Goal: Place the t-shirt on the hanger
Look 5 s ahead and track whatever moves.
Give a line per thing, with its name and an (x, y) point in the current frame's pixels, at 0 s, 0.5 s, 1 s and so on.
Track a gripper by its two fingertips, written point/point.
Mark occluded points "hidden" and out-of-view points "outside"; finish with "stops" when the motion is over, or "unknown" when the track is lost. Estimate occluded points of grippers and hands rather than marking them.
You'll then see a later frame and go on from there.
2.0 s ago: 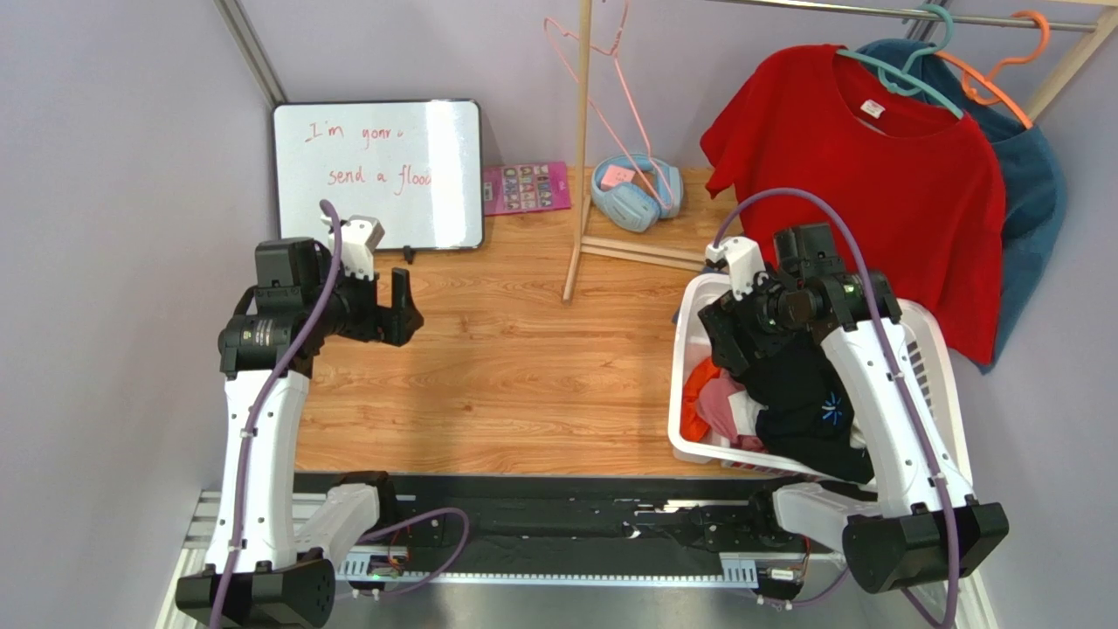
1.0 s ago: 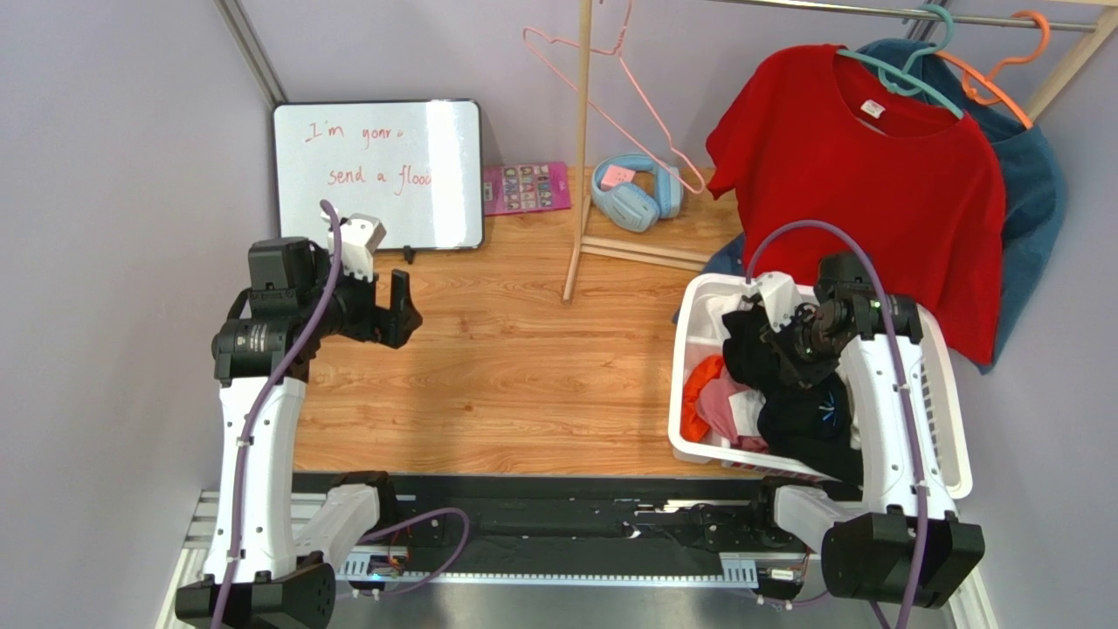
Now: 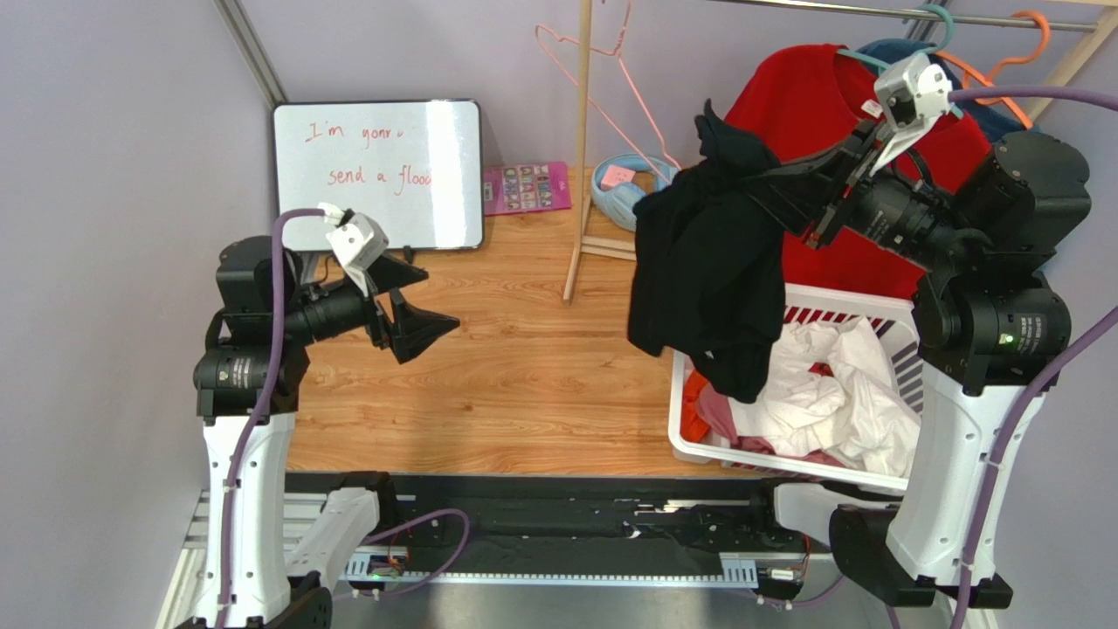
black t-shirt: (711, 262) (592, 281) (535, 266) (545, 344) (548, 366) (551, 374) (569, 356) (559, 349) (514, 294) (514, 314) (526, 351)
robot's left gripper: (431, 275)/(460, 319) (491, 303)/(504, 357) (509, 345)/(509, 349) (497, 306)/(497, 306) (515, 363)/(515, 363) (516, 368)/(516, 370) (468, 345)/(472, 379) (503, 355)/(503, 373) (428, 235)/(428, 235) (413, 338)/(413, 338) (423, 397)/(423, 397)
robot's right gripper: (744, 176)/(744, 176) (588, 185)/(588, 185) (533, 188)/(533, 188) (556, 333)/(583, 288) (556, 379)/(550, 313) (514, 362)/(514, 362) (548, 305)/(548, 305) (550, 274)/(550, 274) (591, 200)/(591, 200) (584, 313)/(584, 313) (575, 380)/(575, 380)

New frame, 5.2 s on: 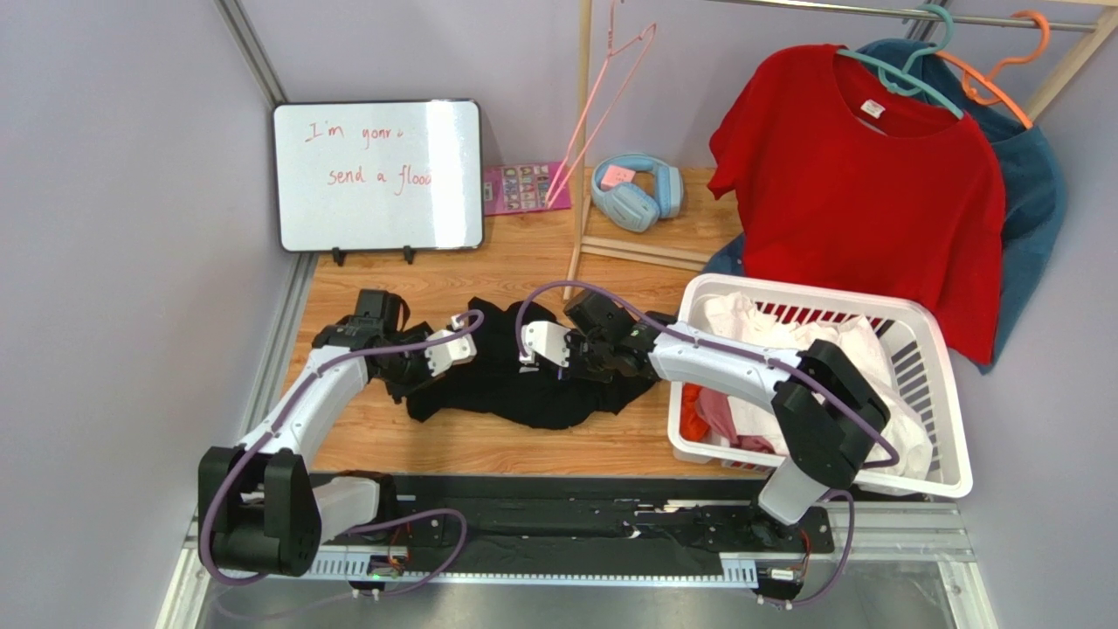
pink hanger: (601, 103) (606, 103) (600, 101) (601, 100) (600, 100) (602, 94) (604, 93) (607, 93) (616, 94) (635, 138) (616, 261)
robot's left gripper: (423, 388)/(423, 388) (418, 359)/(431, 401) (419, 279)/(454, 326) (404, 264)/(448, 303) (390, 265)/(439, 305) (390, 266)/(439, 305) (395, 265)/(442, 306) (403, 266)/(447, 308) (405, 266)/(449, 307) (420, 273)/(456, 321) (443, 304)/(468, 361)
robot's right gripper: (581, 367)/(581, 367) (588, 388)/(592, 342) (602, 247)/(644, 210) (569, 101)/(600, 106) (549, 98)/(571, 108) (558, 109)/(558, 109) (576, 104)/(576, 104) (576, 113)/(576, 113) (596, 102)/(596, 102) (600, 167)/(600, 167) (624, 331)/(624, 331)

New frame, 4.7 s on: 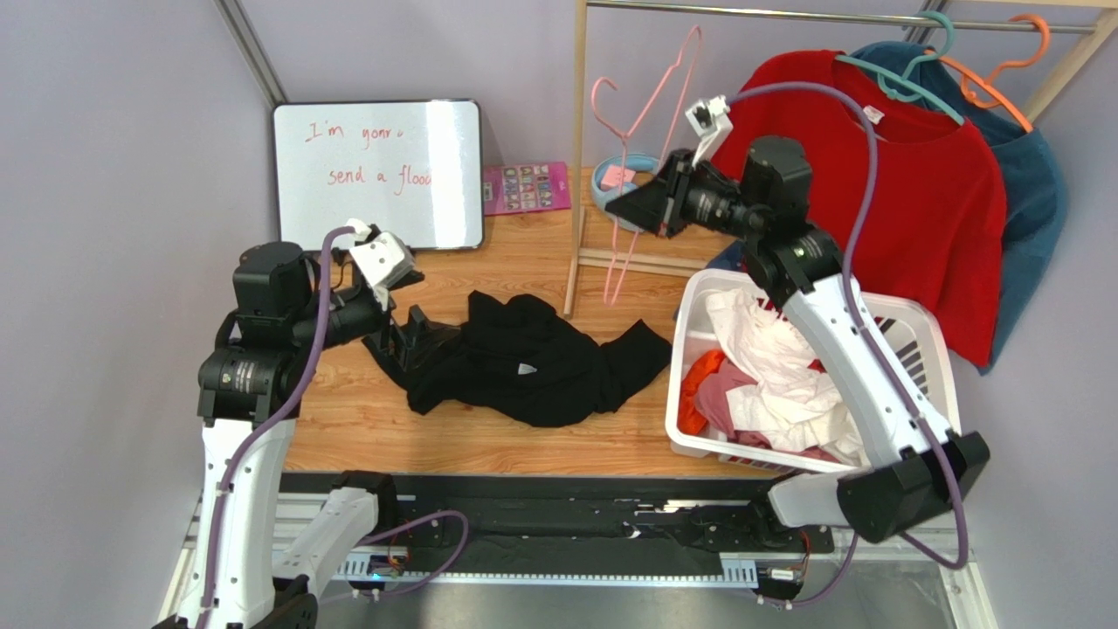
pink hanger: (643, 161) (601, 316) (561, 411) (541, 435) (544, 426) (557, 404) (564, 389) (563, 375) (562, 345) (571, 341) (576, 341)
robot's left gripper: (425, 277)/(459, 326) (451, 305)/(471, 364) (482, 349)/(482, 408) (502, 373)/(497, 399) (495, 376)/(499, 400) (489, 365)/(497, 386) (490, 356)/(500, 375) (488, 352)/(499, 369) (442, 314)/(467, 346) (450, 334)/(457, 362) (454, 343)/(455, 375)
robot's right gripper: (608, 207)/(608, 207) (622, 380)/(622, 380) (601, 478)/(601, 478) (594, 466)/(590, 455) (582, 407)/(582, 344) (621, 353)/(643, 301) (564, 381)/(576, 332) (553, 362)/(553, 362) (586, 325)/(586, 325) stops

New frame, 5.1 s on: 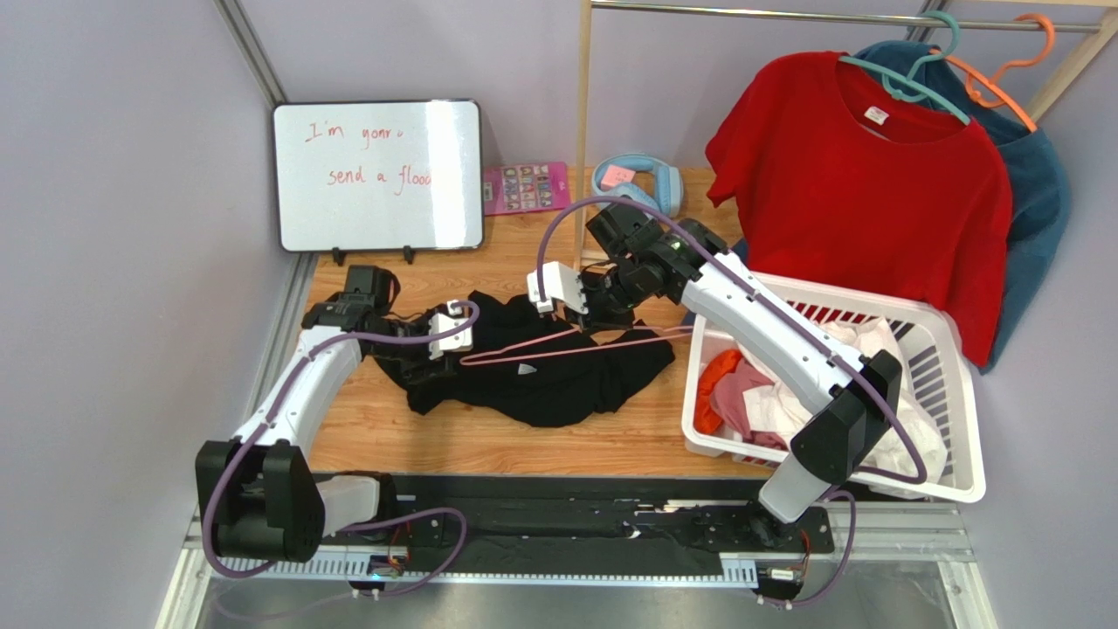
pink hanger: (576, 341) (580, 329) (582, 337) (580, 339) (570, 341) (563, 348) (555, 350) (542, 353) (531, 357) (517, 362) (506, 362)
robot's left gripper: (454, 342)/(455, 374) (455, 340)/(456, 372) (455, 342)/(456, 368) (460, 353)/(460, 374) (462, 360)/(461, 379) (461, 362)/(462, 369) (460, 370)/(460, 373) (462, 367)/(462, 368) (464, 367)/(464, 367) (470, 362)/(470, 363) (470, 356)/(471, 362)
robot's right gripper: (587, 329)/(587, 329) (586, 319)/(586, 319) (591, 329)/(591, 329) (587, 330)/(587, 330) (577, 328)/(577, 328) (569, 338)/(569, 338) (550, 337)/(550, 337) (526, 340)/(526, 340) (505, 346)/(505, 346) (491, 351)/(491, 351) (478, 348)/(478, 348)

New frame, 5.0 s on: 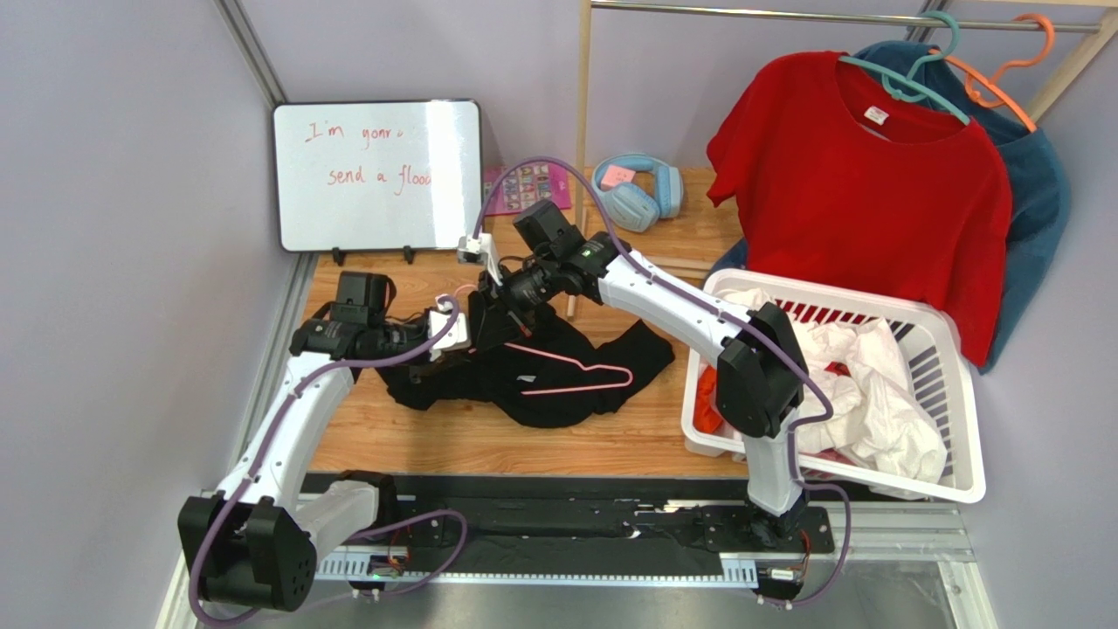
pink hanger: (505, 362) (498, 365) (498, 389) (498, 398) (490, 356) (482, 330) (471, 324) (457, 334) stops
robot's left gripper: (471, 355)/(471, 361) (472, 355)/(472, 355) (469, 372)/(469, 372) (470, 377)/(470, 377) (457, 363)/(457, 363) (445, 339)/(445, 339) (436, 335)/(436, 335) (411, 348)/(411, 348) (422, 351)/(422, 351) stops
robot's right gripper: (477, 347)/(477, 347) (471, 350)/(473, 336) (528, 320)/(546, 293) (535, 368)/(549, 346) (584, 340)/(584, 340) (616, 316)/(616, 316) (626, 304)/(626, 304) (638, 296)/(639, 295) (580, 340)/(588, 309) (569, 355)/(569, 321) (569, 344)/(569, 344)

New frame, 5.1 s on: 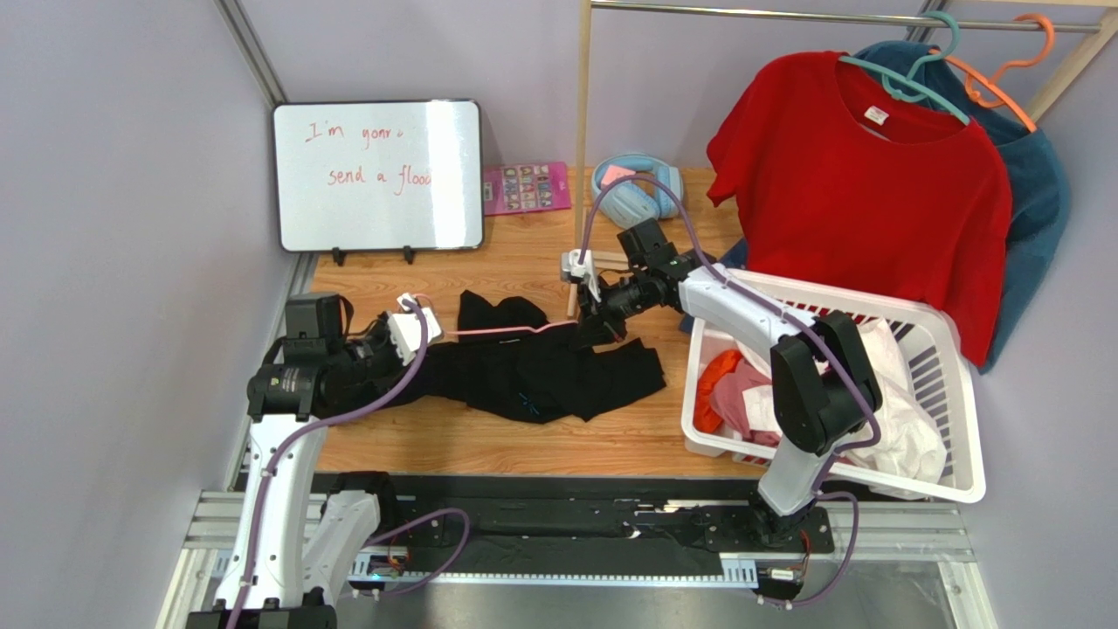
pink hanger: (459, 341) (463, 336) (461, 339) (458, 339) (458, 340) (459, 331) (465, 320) (475, 320) (479, 319) (461, 311) (461, 308)
robot's left gripper: (425, 353)/(425, 353) (429, 341)/(429, 341) (424, 348)/(424, 348) (420, 350)/(420, 350) (419, 351)/(419, 351) (407, 352)/(407, 352) (433, 316)/(433, 316) (453, 320)/(453, 320) (470, 312)/(470, 312) (448, 311)/(448, 311) (442, 307)/(442, 307)
robot's right gripper: (573, 343)/(573, 343) (586, 338)/(586, 338) (583, 340)/(585, 331) (578, 344)/(586, 324) (571, 341)/(571, 341) (593, 311)/(593, 311) (581, 333)/(581, 296) (564, 346)/(562, 339) (551, 335)/(546, 306) (616, 337)/(616, 335) (638, 344)/(639, 318)

